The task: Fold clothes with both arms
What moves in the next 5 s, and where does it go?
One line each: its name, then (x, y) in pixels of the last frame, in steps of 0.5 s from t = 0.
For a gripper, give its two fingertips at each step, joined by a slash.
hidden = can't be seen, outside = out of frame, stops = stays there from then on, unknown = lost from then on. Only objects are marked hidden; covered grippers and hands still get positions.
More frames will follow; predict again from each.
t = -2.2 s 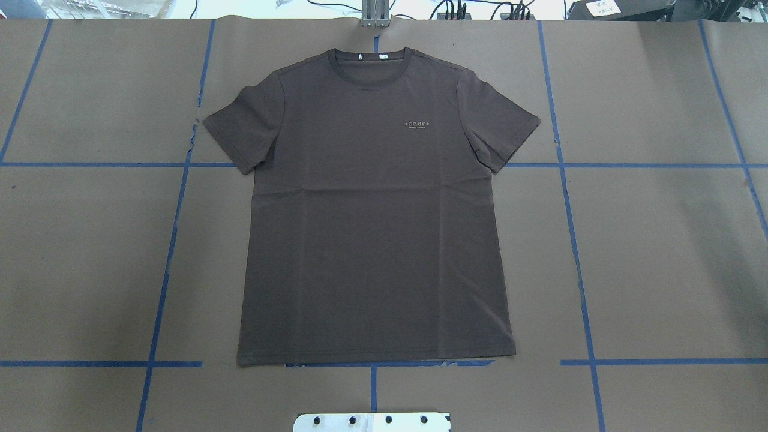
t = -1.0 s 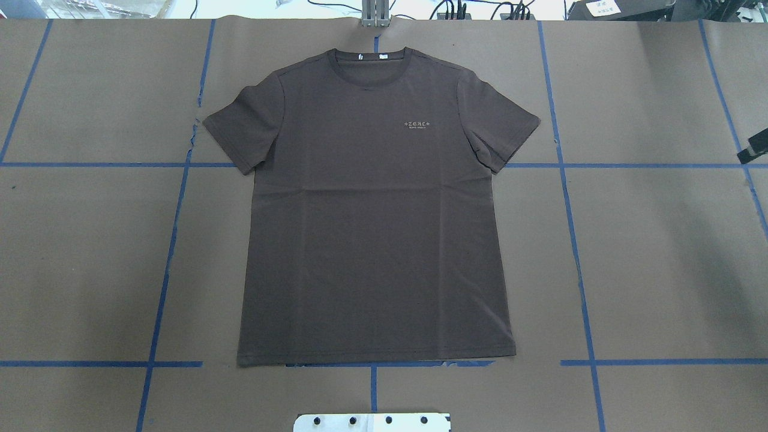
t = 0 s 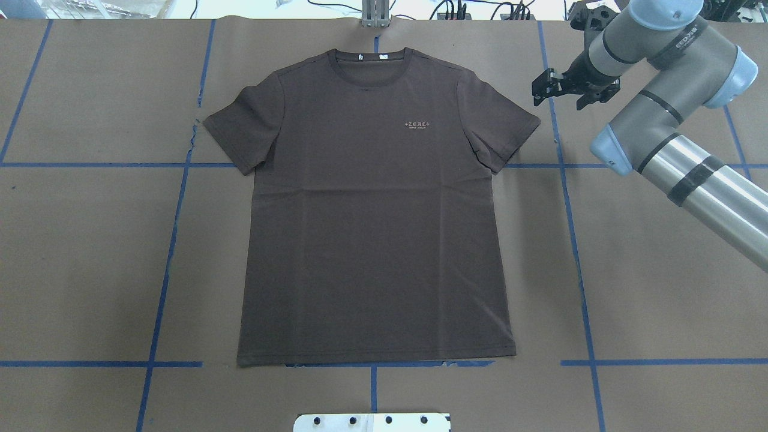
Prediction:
robot's left gripper: outside outside outside outside outside outside outside outside outside (54, 103)/(98, 103) (150, 118)/(192, 114)
robot's right gripper: (537, 103)/(576, 107) (521, 105)/(559, 110) (520, 113)/(552, 118) (525, 121)/(548, 124) (532, 124)/(534, 125) (493, 112)/(494, 113) (454, 113)/(455, 114) (444, 113)/(445, 113) (439, 111)/(456, 116) (461, 126)/(499, 139) (497, 146)/(536, 159)

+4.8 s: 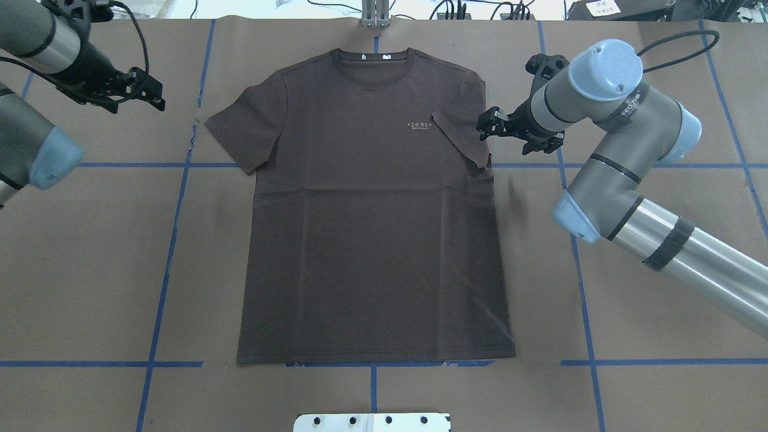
robot's left gripper: (117, 110)/(161, 108) (171, 120)/(208, 116) (188, 124)/(220, 122) (196, 127)/(224, 126) (201, 128)/(225, 127) (214, 128)/(221, 128) (237, 114)/(238, 114) (275, 108)/(276, 107) (294, 110)/(295, 110) (297, 111)/(303, 110) (288, 134)/(324, 123)
robot's right gripper: (482, 137)/(521, 150) (505, 151)/(545, 163) (508, 152)/(548, 164) (509, 152)/(549, 165) (509, 152)/(549, 165) (510, 153)/(550, 165) (510, 153)/(550, 166) (510, 153)/(550, 166) (510, 153)/(550, 166) (508, 153)/(548, 165) (487, 171)/(526, 190)

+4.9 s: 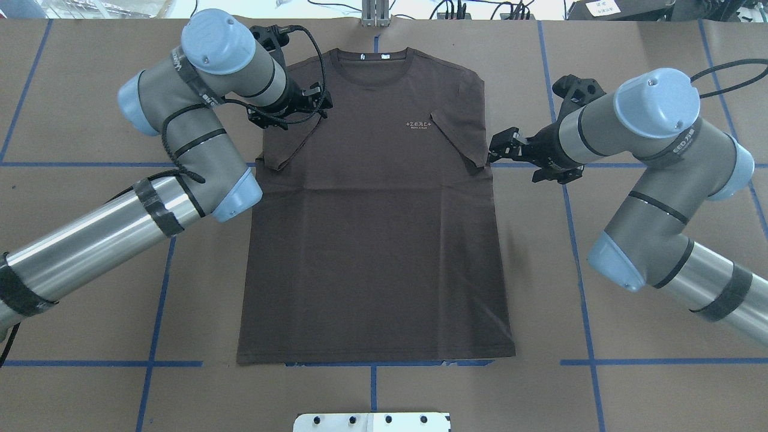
robot's left gripper: (290, 126)/(322, 116) (272, 167)/(310, 155) (268, 175)/(306, 163) (268, 176)/(307, 163) (268, 176)/(307, 163) (263, 196)/(301, 181) (264, 284)/(296, 268) (241, 349)/(276, 334) (229, 366)/(262, 351) (231, 366)/(258, 354) (239, 363)/(250, 358)
robot's right gripper: (493, 161)/(532, 179) (476, 252)/(515, 275) (480, 315)/(517, 338) (492, 336)/(524, 359) (506, 347)/(512, 352) stops

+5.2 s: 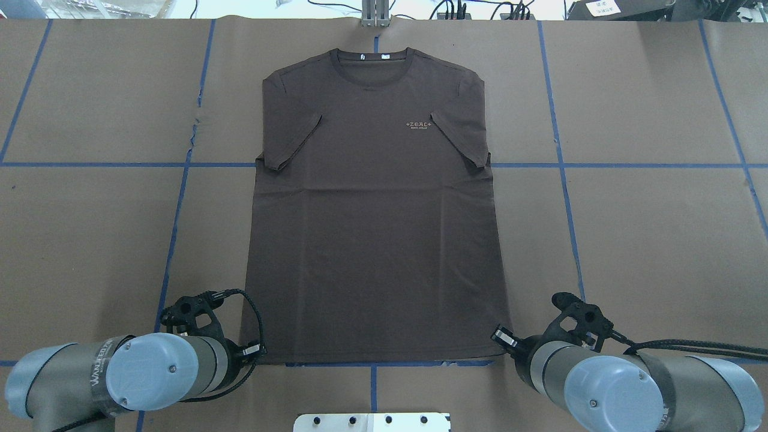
dark brown t-shirt: (374, 212) (377, 220) (378, 252) (378, 240) (378, 206) (378, 189) (378, 173) (378, 169) stops
robot's left gripper: (245, 360)/(246, 360) (250, 363)/(251, 363) (225, 395)/(226, 394) (241, 369)/(242, 369) (248, 269)/(249, 269) (256, 184)/(257, 183) (253, 142)/(254, 142) (258, 127)/(258, 127) (259, 123)/(260, 122) (261, 121)/(262, 120) (259, 122)/(267, 119)
robot's right gripper: (510, 346)/(511, 347) (514, 353)/(515, 354) (534, 382)/(535, 383) (527, 345)/(528, 346) (504, 256)/(505, 256) (502, 165)/(503, 166) (494, 127)/(495, 127) (490, 119)/(491, 119) (488, 116)/(489, 117) (490, 113)/(491, 114) (486, 110)/(487, 111)

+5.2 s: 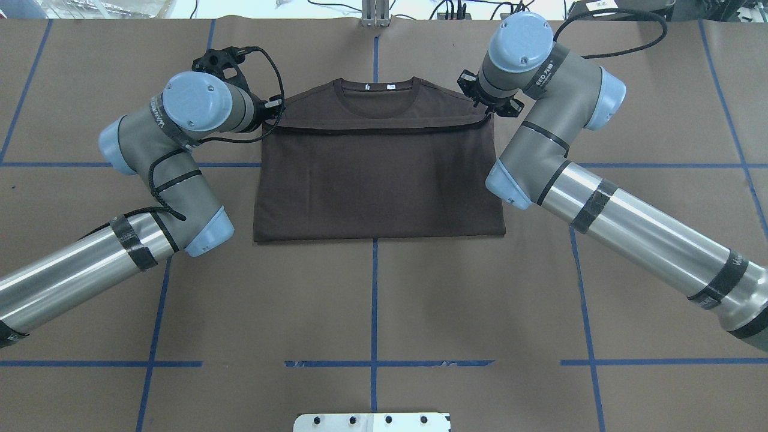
dark brown t-shirt: (378, 166) (378, 166) (378, 166) (378, 166) (378, 167) (377, 169) (400, 207) (434, 275) (443, 298) stops
robot's left gripper: (259, 120)/(272, 115) (264, 122)/(281, 115) (260, 126)/(277, 119) (259, 127)/(276, 121) (259, 127)/(276, 121) (260, 127)/(277, 120) (265, 125)/(282, 118) (277, 129)/(294, 121) (280, 152)/(298, 140) (287, 243)/(306, 228) (294, 284)/(313, 269)
robot's right gripper: (480, 107)/(485, 110) (477, 140)/(499, 154) (482, 200)/(506, 218) (486, 214)/(510, 231) (488, 217)/(508, 232) (497, 225)/(497, 226) (503, 287)/(504, 287) (517, 428)/(519, 428) (502, 431)/outside (495, 311)/(541, 342) (491, 280)/(535, 312)

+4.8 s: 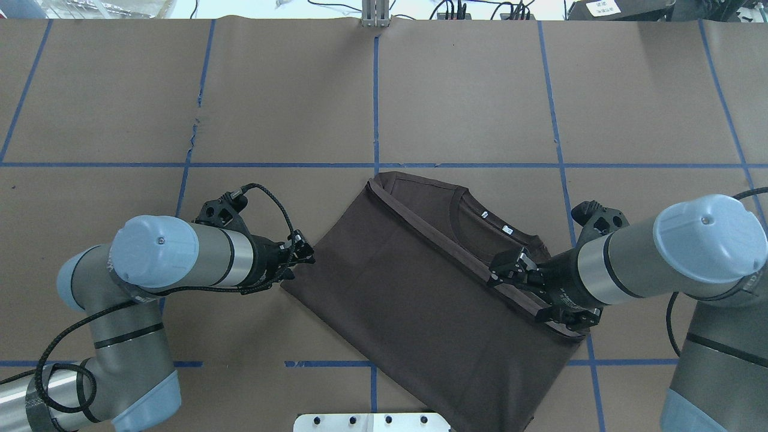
dark brown t-shirt: (443, 298) (443, 298) (441, 296) (427, 277) (412, 258) (397, 238) (388, 211) stops
robot's left gripper: (293, 272)/(312, 257) (291, 290)/(310, 275) (292, 300)/(311, 286) (299, 292)/(300, 291) (283, 239)/(283, 238) (310, 132)/(310, 132) (318, 103)/(323, 100) (295, 117)/(308, 108) stops
robot's right gripper: (492, 285)/(536, 317) (492, 279)/(535, 310) (490, 278)/(534, 308) (490, 277)/(533, 307) (489, 276)/(533, 306) (489, 269)/(532, 300) (482, 258)/(523, 288) (439, 285)/(481, 309) (416, 319)/(462, 330) (440, 323)/(487, 328) (447, 323)/(495, 327)

